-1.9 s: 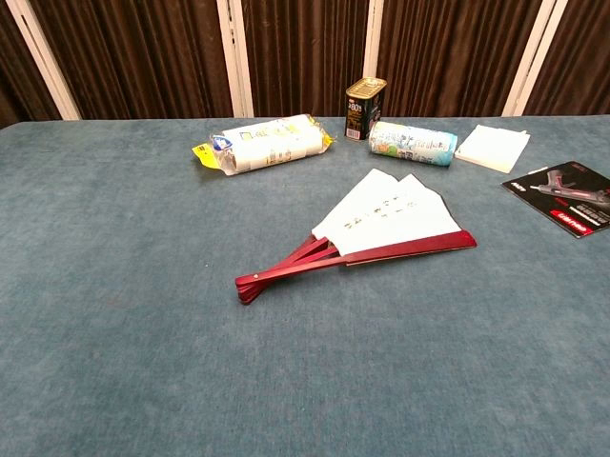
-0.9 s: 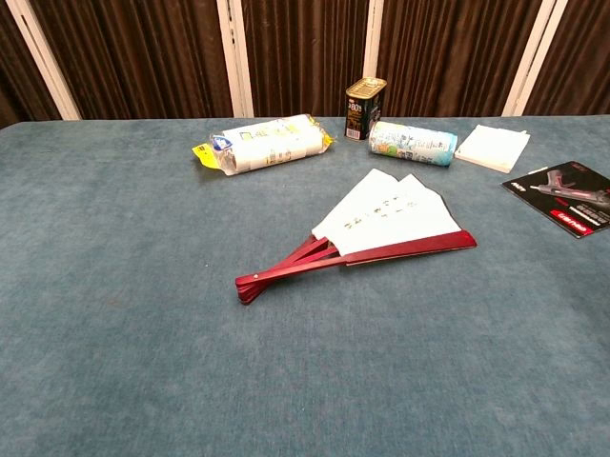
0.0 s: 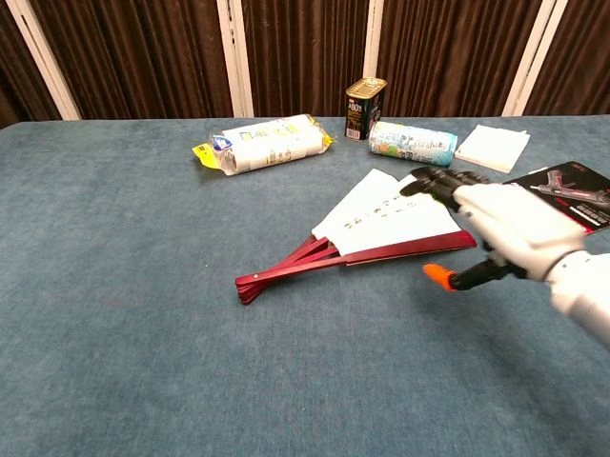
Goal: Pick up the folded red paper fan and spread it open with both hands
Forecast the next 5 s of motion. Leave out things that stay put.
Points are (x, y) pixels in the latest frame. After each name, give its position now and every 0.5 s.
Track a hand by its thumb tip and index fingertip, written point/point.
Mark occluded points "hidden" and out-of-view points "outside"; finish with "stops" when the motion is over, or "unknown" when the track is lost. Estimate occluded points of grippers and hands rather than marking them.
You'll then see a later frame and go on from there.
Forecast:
red and white paper folding fan: (367, 231) (367, 231) (367, 231) (367, 231) (365, 229) (365, 230) (365, 230) (365, 231) (363, 225) (351, 195) (329, 155)
right robot hand: (425, 268)/(401, 192) (376, 274)/(356, 200) (353, 279)/(336, 206) (347, 275)/(333, 210) (339, 262)/(330, 219) (335, 269)/(326, 236) (326, 274)/(320, 246) (324, 272)/(322, 253) (323, 258)/(322, 245) (311, 204)/(310, 197) (308, 136)/(309, 129)

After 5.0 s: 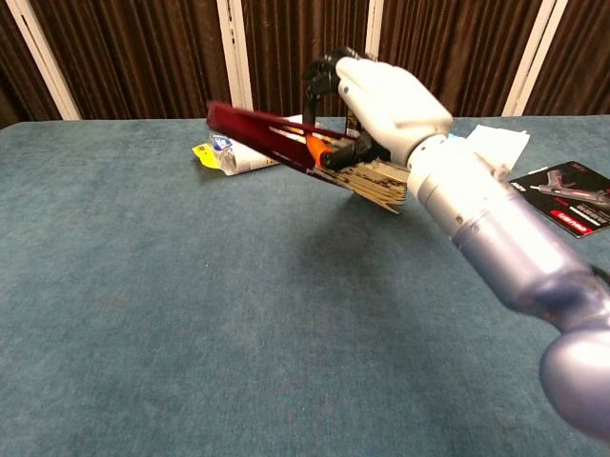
red and white paper folding fan: (329, 155) (318, 115) (308, 91) (310, 77) (298, 54) (292, 43) (289, 43) (283, 45) (283, 47) (309, 50) (342, 47)
left robot hand: outside outside (54, 109)/(74, 15) (145, 111)/(155, 49) (207, 115)/(211, 66) (231, 103)/(229, 56) (235, 93)/(227, 52) (221, 76)/(212, 42) (179, 38)/(173, 19) (152, 4)/(145, 0) outside
right robot hand: (308, 136)/(309, 129) (311, 53)/(315, 40) (309, 6)/(315, 4) outside outside outside outside outside outside (433, 0)/(440, 0) (468, 0)/(473, 0)

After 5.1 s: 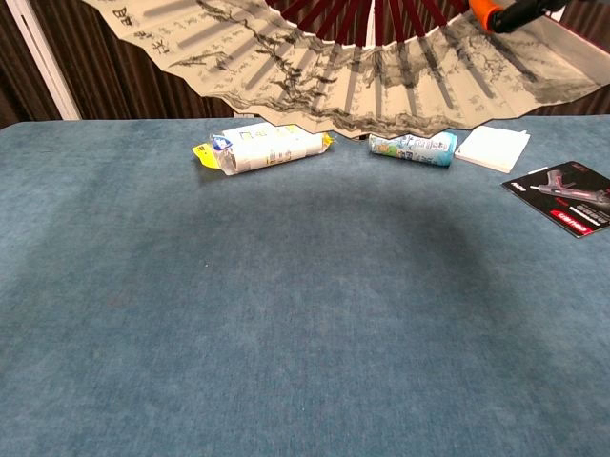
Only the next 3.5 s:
red and white paper folding fan: (345, 46) (357, 74) (364, 103) (410, 156) (410, 193) (423, 229) (419, 263) (419, 263)
left robot hand: outside (97, 0)/(95, 0) (127, 21)/(121, 0) (119, 66)/(121, 9) (103, 70)/(99, 0) (88, 66)/(76, 0) (79, 60)/(62, 0) outside
right robot hand: (472, 0)/(478, 0) (489, 40)/(491, 29) (501, 82)/(500, 41) (515, 112)/(486, 32) (528, 156)/(469, 37) (544, 208)/(481, 97) (579, 240)/(502, 137) (605, 241)/(538, 130)

